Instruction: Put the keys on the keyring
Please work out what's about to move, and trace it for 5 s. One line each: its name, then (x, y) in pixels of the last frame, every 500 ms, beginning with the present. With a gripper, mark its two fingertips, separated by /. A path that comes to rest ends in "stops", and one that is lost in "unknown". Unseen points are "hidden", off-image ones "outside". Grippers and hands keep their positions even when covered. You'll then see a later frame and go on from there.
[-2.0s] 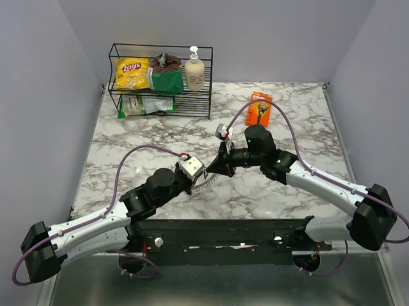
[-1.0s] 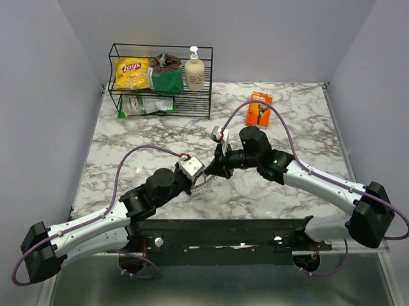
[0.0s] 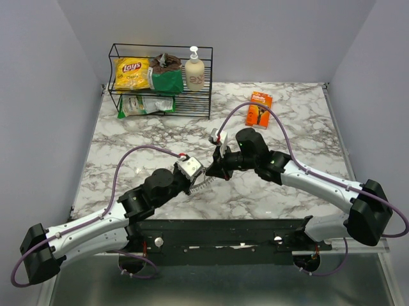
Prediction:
robot's right gripper: (206, 173)/(206, 173) (208, 175)/(208, 175) (211, 179)/(211, 179) (207, 175)/(207, 175) (203, 174)/(203, 174) (202, 173)/(202, 173) (201, 171)/(201, 171) (202, 171)/(202, 171) (203, 171)/(203, 171) (202, 172)/(202, 171) (212, 182)/(215, 169)

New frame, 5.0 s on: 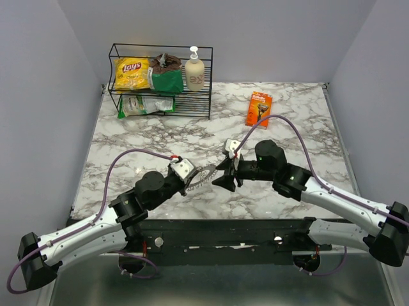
robot's right gripper: (212, 182)/(215, 169) (207, 185)/(207, 175) (203, 186)/(203, 176) (202, 181)/(202, 170) (204, 179)/(205, 167) (204, 181)/(204, 171) stops

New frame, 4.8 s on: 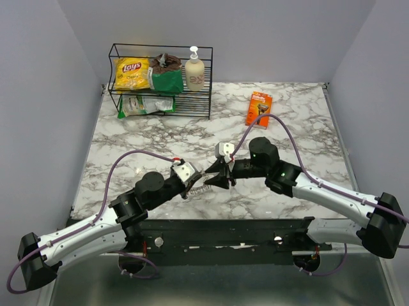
large metal keyring disc: (201, 183) (201, 183) (201, 183) (201, 184) (202, 185) (205, 188) (212, 195) (212, 198) (214, 200) (213, 199) (217, 193)
green-tagged key: hidden hidden hidden hidden hidden (190, 198) (197, 207) (198, 208) (201, 212) (204, 210) (202, 208)
robot's left gripper: (201, 174)/(201, 174) (201, 175)/(201, 175) (201, 175)/(201, 175) (202, 176)/(202, 176) (201, 176)/(201, 176) (196, 156)/(206, 170) (211, 179)/(212, 195) (217, 189)/(216, 198) (218, 191)/(217, 195) (219, 192)/(219, 192) (217, 188)/(217, 188)
robot's right gripper: (204, 183)/(205, 173) (203, 183)/(204, 174) (203, 183)/(203, 172) (202, 178)/(203, 176) (202, 176)/(202, 176) (206, 179)/(206, 179) (214, 186)/(214, 186) (217, 190)/(217, 190) (217, 191)/(217, 191) (219, 191)/(219, 191) (220, 189)/(220, 177)

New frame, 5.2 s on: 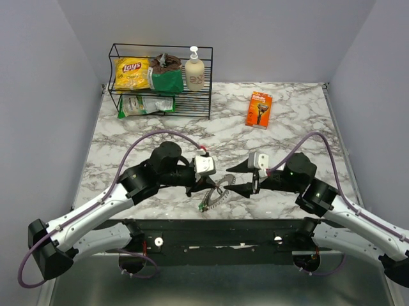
large metal keyring disc: (219, 191) (226, 184) (228, 183) (228, 186) (226, 187) (222, 185) (222, 189) stops
green-tagged key: (202, 207) (209, 204) (209, 200) (208, 202) (206, 202) (207, 205) (203, 202) (203, 201) (201, 199) stops
red-tagged key: hidden hidden (216, 204) (214, 206) (212, 206) (211, 206) (206, 206) (208, 206) (206, 205) (202, 203) (202, 203)
robot's left gripper: (216, 186)/(216, 186) (217, 180)/(217, 180) (217, 178)/(217, 178) (218, 180)/(218, 180) (218, 180)/(218, 180) (218, 180)/(218, 180) (218, 179)/(218, 179) (218, 179)/(218, 179) (219, 180)/(219, 180) (216, 169)/(219, 182) (205, 157)/(213, 176)
robot's right gripper: (224, 186)/(226, 171) (225, 183)/(228, 169) (225, 186)/(225, 177) (224, 184)/(224, 179) (222, 183)/(222, 183) (219, 186)/(218, 183) (225, 188)/(225, 177) (222, 184)/(222, 179) (220, 183)/(220, 183) stops

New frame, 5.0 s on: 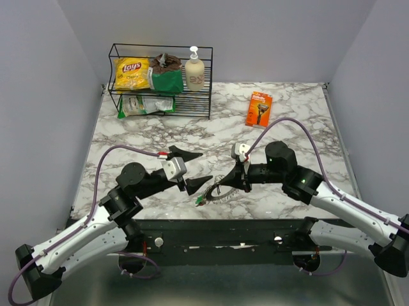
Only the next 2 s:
large metal keyring disc: (220, 191) (219, 193) (214, 178) (213, 170) (212, 166)
green-tagged key: (199, 200) (200, 201) (196, 186) hidden hidden
red-tagged key: (202, 203) (209, 205) (206, 194) (196, 182) (192, 177)
robot's left gripper: (203, 155)/(213, 175) (198, 149)/(212, 169) (200, 151)/(215, 167) (192, 150)/(211, 160) (184, 149)/(204, 154)
robot's right gripper: (220, 182)/(220, 182) (215, 185)/(215, 185) (207, 161)/(207, 161) (203, 148)/(210, 141) (225, 144)/(241, 131)

